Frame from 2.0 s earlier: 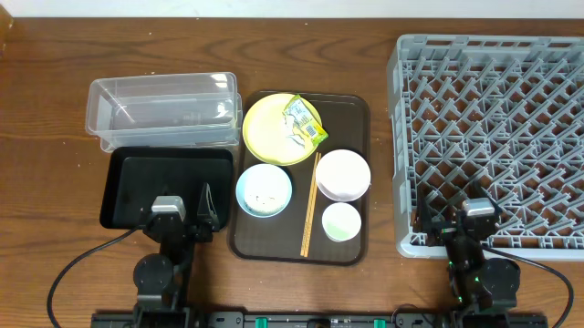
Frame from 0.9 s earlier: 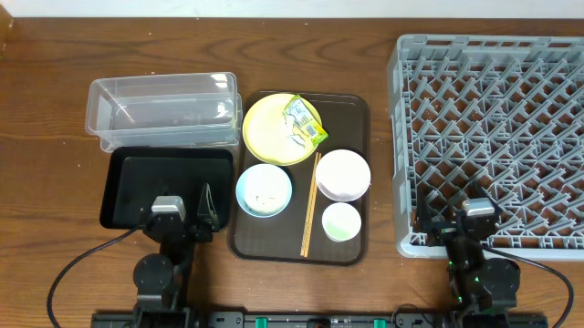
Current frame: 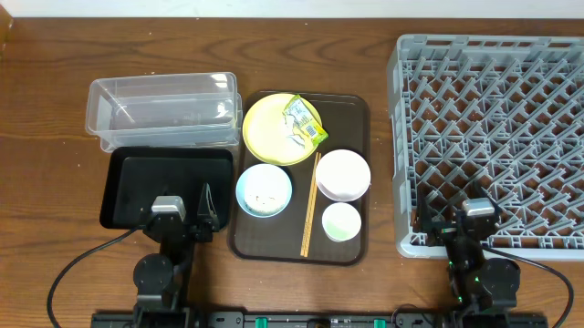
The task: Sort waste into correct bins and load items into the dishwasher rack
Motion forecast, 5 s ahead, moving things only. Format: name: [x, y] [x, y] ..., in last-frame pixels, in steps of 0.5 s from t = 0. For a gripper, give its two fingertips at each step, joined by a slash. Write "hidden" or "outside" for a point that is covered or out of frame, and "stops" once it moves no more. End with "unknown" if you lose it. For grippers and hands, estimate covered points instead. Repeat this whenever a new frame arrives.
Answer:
crumpled white tissue: [294, 130] [294, 130] [294, 130] [294, 130] [294, 130] hidden hidden [282, 115] [250, 118] [217, 122] hidden
robot's left gripper: [168, 187]/[206, 186] [173, 196]/[209, 193] [168, 183]/[206, 177] [181, 167]/[218, 162] [223, 111]/[257, 110] [275, 129]/[304, 133] [286, 143]/[301, 145] [281, 142]/[285, 143] [209, 94]/[214, 93] [206, 98]/[227, 94] [262, 89]/[285, 87]
robot's right gripper: [419, 189]/[470, 183] [433, 190]/[485, 191] [439, 174]/[493, 176] [433, 175]/[485, 174] stops

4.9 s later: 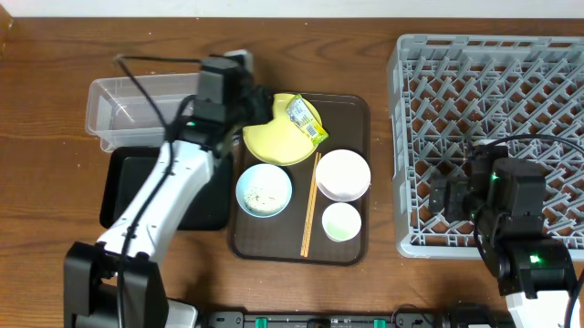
green and yellow snack wrapper: [306, 119] [306, 119] [306, 119] hidden hidden hidden [207, 109] hidden [198, 111] stops
robot's left gripper: [254, 94]/[276, 91] [288, 114]/[311, 111] [294, 128]/[316, 124] [300, 132]/[307, 131] [279, 106]/[280, 106] [197, 84]/[198, 83] [189, 99]/[200, 86] [210, 121]/[225, 112] [267, 164]/[285, 165] [283, 189]/[300, 193] [289, 194]/[292, 195]

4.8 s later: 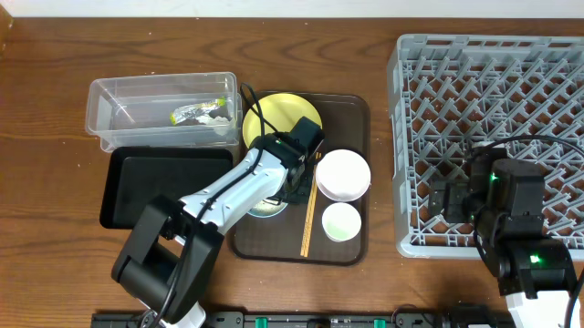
light blue bowl: [264, 190] [245, 181] [226, 171] [213, 165] [205, 162] [197, 160] [193, 159] [191, 156] [190, 157] [196, 160] [239, 179]
leftover rice: [265, 195] [246, 187] [226, 178] [212, 176] [202, 181] [191, 186] [186, 189] stops
robot's left gripper: [287, 194]/[294, 195] [287, 196]/[288, 196] [263, 169]/[264, 170] [216, 153]/[217, 153] [189, 152]/[189, 152] [182, 144]/[181, 144] [178, 144]/[178, 143] [177, 143]/[177, 142] [177, 144]/[177, 144] [179, 146]/[179, 145] [250, 167]/[250, 167]

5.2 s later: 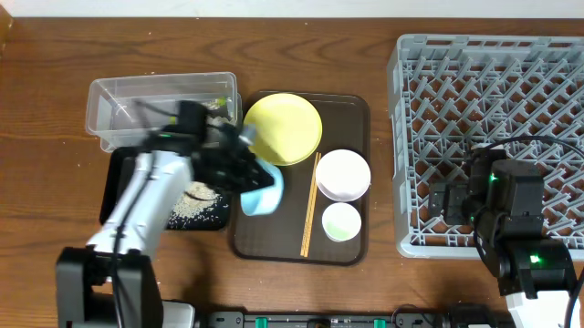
light blue bowl: [259, 188] [278, 192] [282, 195] [286, 197] stops
white cup: [341, 222] [341, 222] [341, 222] [341, 222] [339, 227] [333, 197] [315, 115] [338, 138] [347, 146] stops
robot's left gripper: [275, 184]/[275, 184] [298, 196]/[305, 198] [293, 184]/[314, 192] [317, 205]/[337, 217] [324, 217]/[328, 219] [319, 201]/[320, 201] [299, 120]/[299, 120] [322, 143]/[322, 143] [331, 152]/[332, 151] stops
robot's right gripper: [431, 181]/[483, 181] [431, 181]/[483, 181] [431, 181]/[483, 181] [431, 181]/[483, 181] [431, 181]/[483, 181] [432, 172]/[484, 172] [386, 170]/[425, 154] [358, 175]/[376, 146] [337, 172]/[349, 136] [338, 167]/[348, 139] [339, 163]/[349, 142]

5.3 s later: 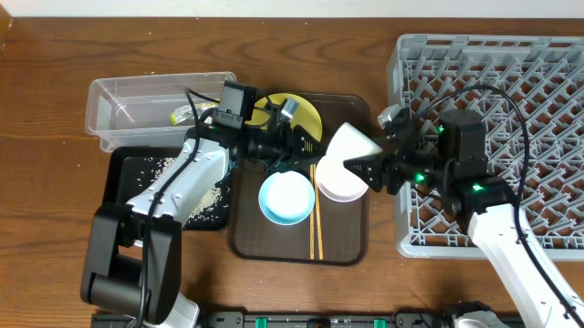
white cup: [352, 149] [438, 160] [522, 180] [521, 197] [511, 200] [508, 202] hidden hidden [508, 201] [508, 201] hidden
pale pink bowl: [343, 176] [343, 176] [343, 176] [343, 176] [343, 176] [343, 176] [343, 176] [343, 176] [342, 177] [343, 177] [356, 144]
robot's left gripper: [316, 158]/[326, 152] [268, 156]/[285, 153] [253, 153]/[272, 151] [252, 153]/[271, 151] [250, 159]/[271, 156] [240, 171]/[262, 169] stops
robot's right gripper: [348, 162]/[362, 147] [437, 152]/[465, 153] [514, 183]/[544, 198] [511, 193]/[539, 208] [496, 184]/[539, 209] [489, 146]/[527, 165] [379, 131]/[411, 117] [349, 162]/[369, 151] [356, 167]/[364, 163] [364, 167]/[364, 167] [381, 127]/[381, 127]

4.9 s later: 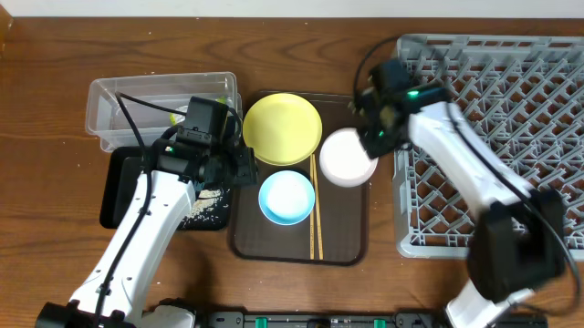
light blue bowl: [287, 198] [287, 198] [287, 198] [287, 198] [287, 198] [287, 198] [287, 198] [287, 198] [287, 198] [310, 167] [346, 122]
pale pink bowl: [349, 158] [428, 67] [461, 44] [463, 50] [451, 55] [440, 64] [432, 76] [428, 84] [425, 92] hidden hidden
robot's left gripper: [236, 172]/[258, 170] [236, 172]/[258, 169] [236, 172]/[258, 169] [236, 172]/[258, 170] [236, 172]/[258, 170] [236, 173]/[258, 170] [236, 173]/[258, 170] [235, 173]/[257, 170] [182, 185]/[210, 172] [166, 190]/[194, 173] [166, 190]/[194, 174]
robot's right gripper: [373, 142]/[373, 142] [469, 57]/[469, 57] [514, 34]/[514, 34] [486, 51]/[486, 51] [467, 58]/[467, 58] [463, 70]/[463, 70] [444, 103]/[457, 100] [417, 88]/[453, 87] [321, 150]/[348, 140] [302, 190]/[314, 185] [328, 167]/[328, 167]

